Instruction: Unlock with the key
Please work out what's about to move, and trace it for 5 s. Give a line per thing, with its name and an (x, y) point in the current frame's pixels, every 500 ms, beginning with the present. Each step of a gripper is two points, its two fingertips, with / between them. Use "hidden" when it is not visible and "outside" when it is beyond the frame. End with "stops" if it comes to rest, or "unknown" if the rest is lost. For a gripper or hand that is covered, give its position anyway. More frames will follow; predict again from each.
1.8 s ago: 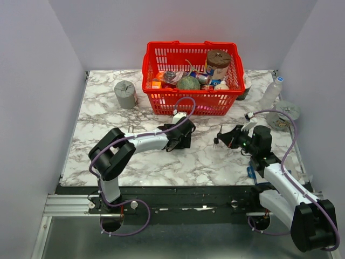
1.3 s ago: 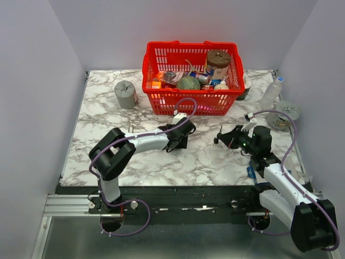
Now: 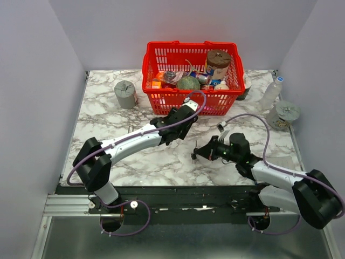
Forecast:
bunch of black-headed keys: (195, 153) (184, 150) (176, 148) (175, 147) (175, 147) (174, 147) (175, 146) (175, 145) (175, 144) (176, 142) (178, 140)
robot's left gripper: (171, 124)/(181, 130) (172, 126)/(182, 132) (173, 126)/(184, 132) (174, 127)/(184, 132) (174, 126)/(184, 132) (174, 126)/(184, 132) (174, 126)/(185, 131) (175, 124)/(186, 130) (175, 124)/(186, 129) (177, 122)/(188, 127) (179, 121)/(190, 125)
robot's right gripper: (196, 151)/(196, 151) (180, 148)/(180, 148) (177, 147)/(177, 147) (175, 145)/(175, 145) (175, 145)/(175, 145) (175, 144)/(175, 144) (175, 143)/(175, 143) (176, 141)/(176, 141) (176, 140)/(176, 140) (177, 138)/(177, 138) (179, 136)/(179, 136)

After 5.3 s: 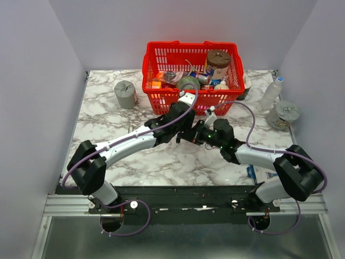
black padlock: hidden hidden hidden hidden (191, 112) (193, 111) (194, 110) (196, 112) (199, 112) stops
bunch of black-headed keys: (178, 139) (179, 137) (182, 137) (183, 136) (183, 131) (187, 128) (188, 128) (191, 131) (194, 132) stops
robot's left gripper: (179, 119)/(190, 123) (180, 118)/(191, 122) (183, 117)/(194, 121) (185, 117)/(196, 121) (184, 116)/(195, 119) (187, 113)/(198, 117) (188, 113)/(199, 116) (192, 115)/(203, 120) (197, 116)/(206, 121) stops
robot's right gripper: (180, 134)/(180, 134) (180, 133)/(180, 133) (183, 131)/(183, 131) (185, 131)/(185, 131) (185, 124)/(185, 124) (189, 120)/(189, 120) (191, 120)/(191, 120) (194, 125)/(194, 125) (197, 126)/(197, 126) stops

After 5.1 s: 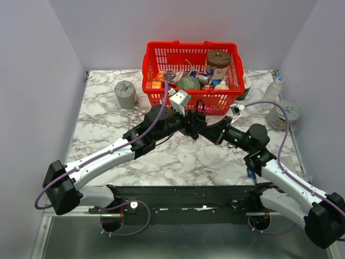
black padlock: (199, 112) (185, 126) (183, 141) (183, 142) (183, 142) (183, 141) (184, 141) (181, 141) (174, 142) (166, 143) (157, 144)
bunch of black-headed keys: (195, 134) (177, 143) (175, 158) (179, 159) (177, 158) (177, 158) (178, 158) (176, 158) (168, 158) (160, 161) (152, 163)
robot's left gripper: (197, 117)/(206, 123) (180, 127)/(191, 131) (179, 142)/(187, 150) (179, 144)/(186, 153) (179, 143)/(186, 152) (180, 144)/(187, 153) (182, 145)/(188, 154) (179, 141)/(186, 150) (172, 142)/(181, 149) (154, 154)/(165, 158) (144, 157)/(155, 159)
robot's right gripper: (198, 128)/(198, 128) (204, 128)/(211, 124) (202, 126)/(210, 121) (186, 138)/(192, 131) (189, 133)/(198, 128) (187, 130)/(193, 128) (180, 131)/(184, 128) (184, 127)/(191, 125) (193, 124)/(204, 122) (201, 124)/(213, 122) (204, 125)/(216, 123)

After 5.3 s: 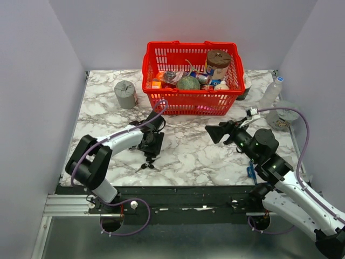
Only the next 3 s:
black padlock: (153, 145) (151, 141) (150, 137) stops
bunch of black-headed keys: (148, 164) (148, 158) (148, 152) stops
robot's left gripper: (147, 151)/(157, 153) (146, 139)/(156, 142) (145, 138)/(155, 141) (144, 137)/(156, 141) (140, 132)/(156, 136) (135, 112)/(153, 115) (122, 106)/(142, 107)
robot's right gripper: (207, 126)/(219, 123) (211, 126)/(224, 123) (210, 127)/(223, 124) (210, 127)/(223, 125) (210, 127)/(224, 125) (210, 128)/(225, 126) (217, 124)/(233, 123)

